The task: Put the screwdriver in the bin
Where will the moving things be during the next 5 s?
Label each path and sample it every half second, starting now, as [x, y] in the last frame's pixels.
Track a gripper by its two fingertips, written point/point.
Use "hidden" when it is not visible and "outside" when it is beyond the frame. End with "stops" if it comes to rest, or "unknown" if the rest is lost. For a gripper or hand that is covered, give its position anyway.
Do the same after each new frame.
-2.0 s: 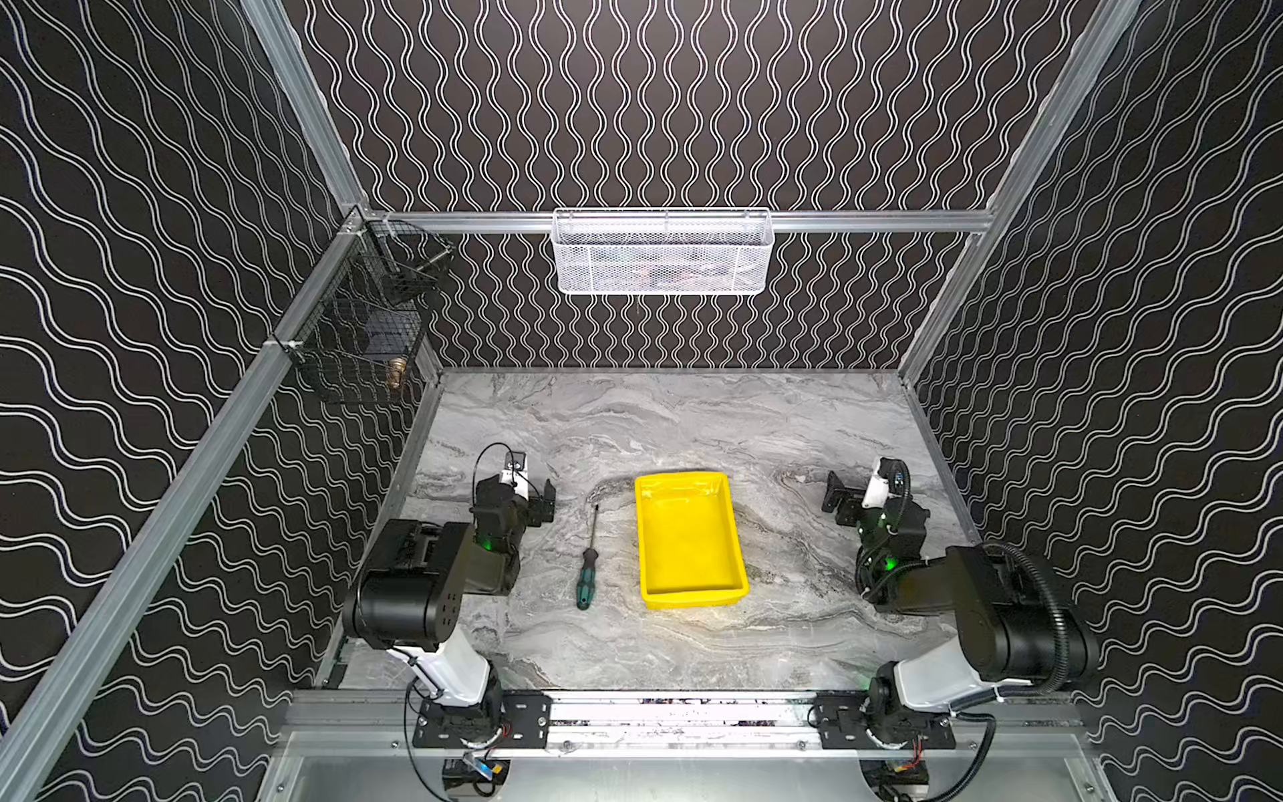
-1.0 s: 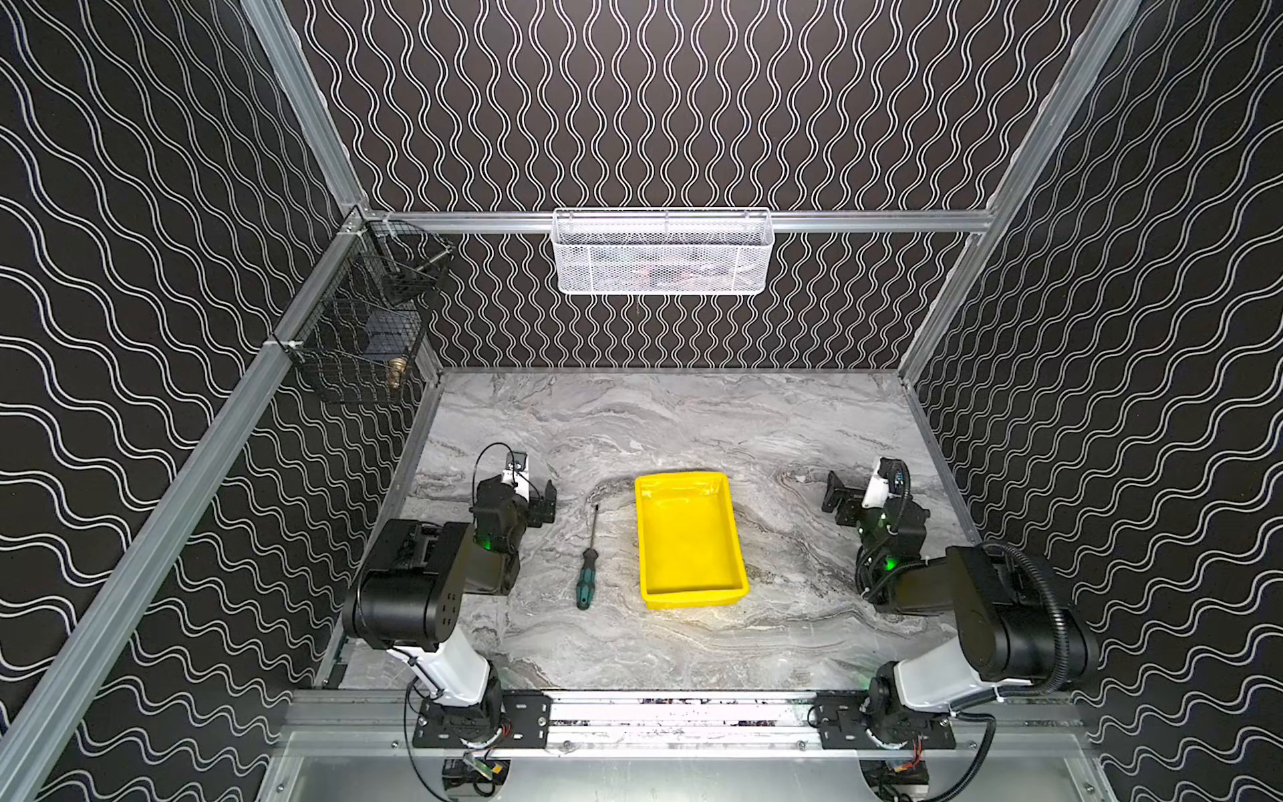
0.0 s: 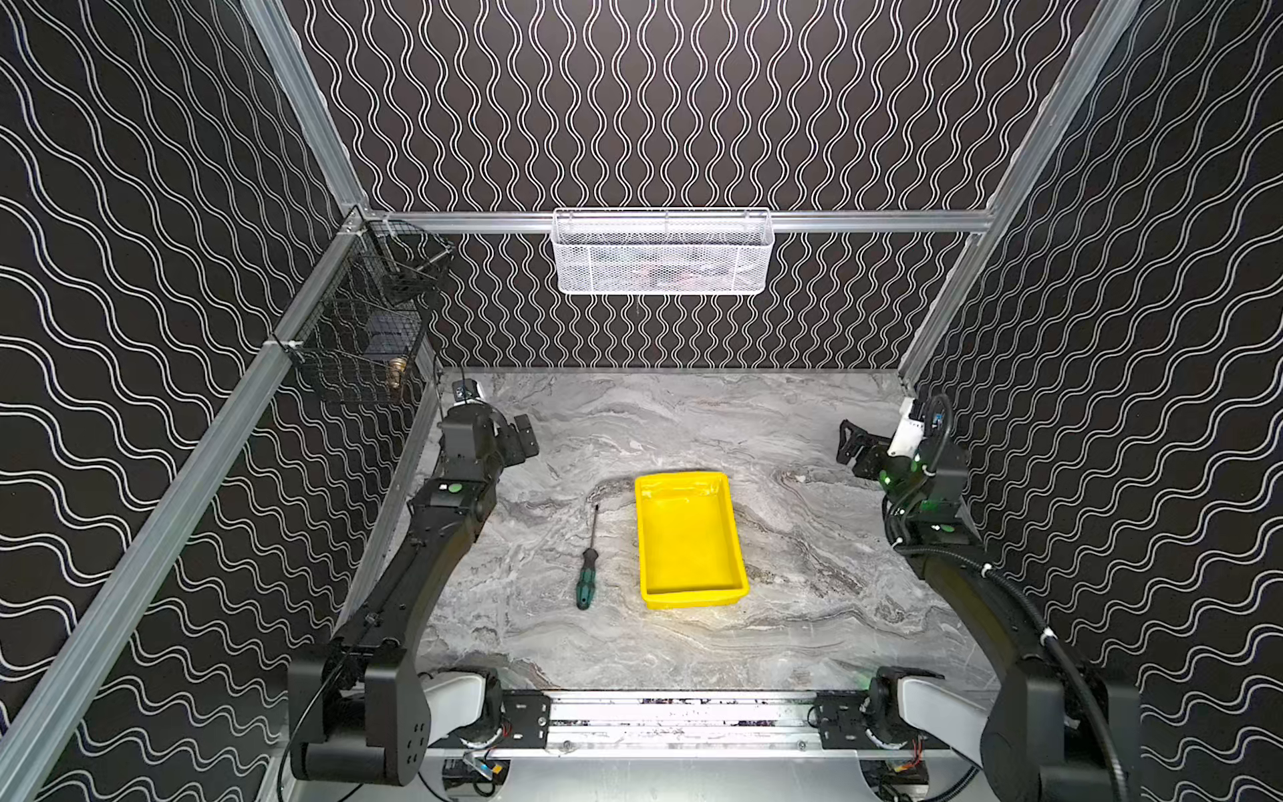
left gripper: [525, 415]/[537, 451] [555, 477]/[561, 515] [579, 509]/[583, 547] [583, 520]/[583, 557] [585, 524]/[584, 560] [597, 530]/[595, 567] [601, 552]/[596, 585] [596, 555]/[588, 585] [591, 562]/[573, 581] stops
right gripper: [844, 423]/[838, 459] [820, 453]/[832, 487] [806, 465]/[824, 497] stops

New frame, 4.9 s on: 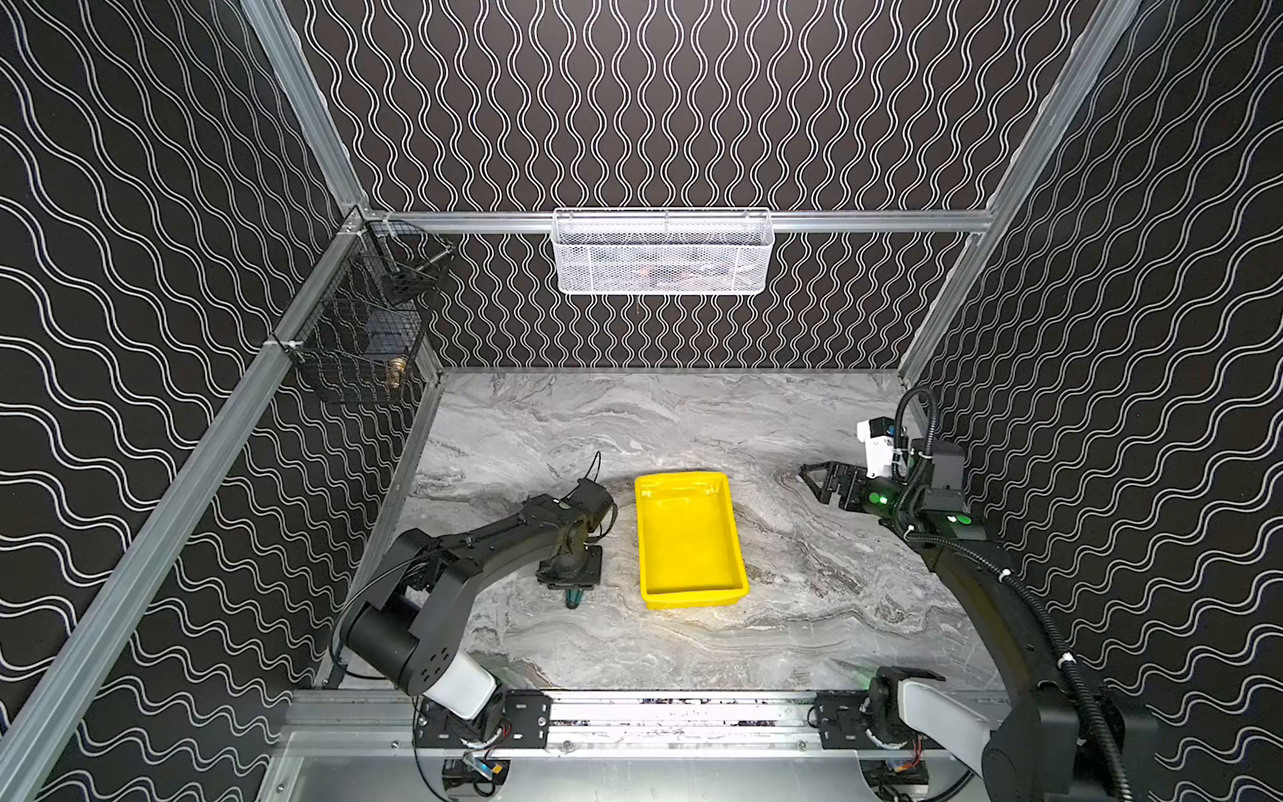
green-handled screwdriver: [581, 559] [593, 539] [592, 532] [593, 520] [611, 507] [647, 509] [677, 527] [688, 539] [696, 546] stops
left gripper: [589, 563]/[571, 579] [601, 545]/[581, 561] [598, 538]/[578, 555] [597, 527]/[579, 545] [615, 515]/[596, 531] [651, 520]/[631, 535] [681, 539]/[661, 552] [693, 551]/[673, 564] [711, 546]/[695, 570] [732, 518]/[721, 554] [665, 464]/[656, 504]

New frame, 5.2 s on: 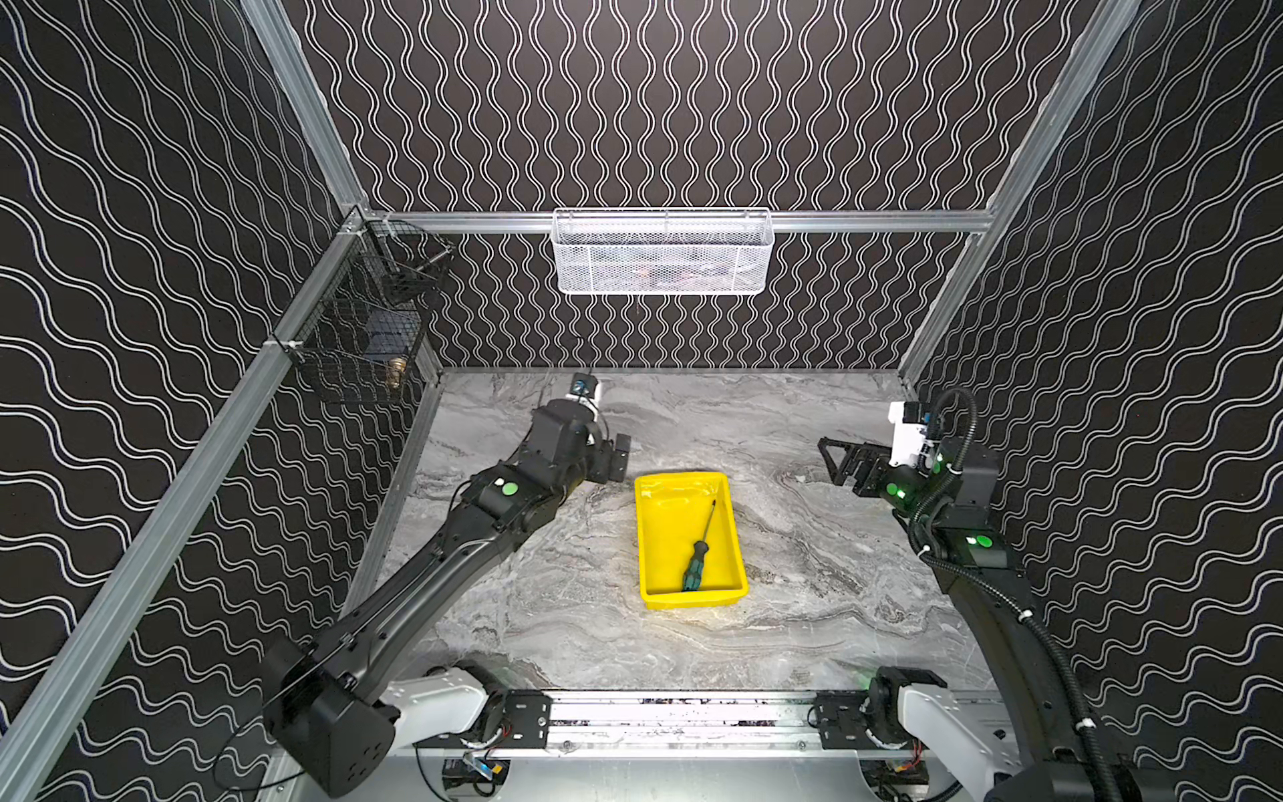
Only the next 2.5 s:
left gripper: [628, 437]/[619, 479] [567, 452]/[565, 492] [544, 474]/[544, 515] [543, 480]/[543, 521] stops
right gripper: [820, 441]/[834, 481] [850, 445]/[847, 487] [838, 479]/[831, 520] [835, 486]/[828, 526] [830, 478]/[823, 517] [830, 471]/[822, 509]

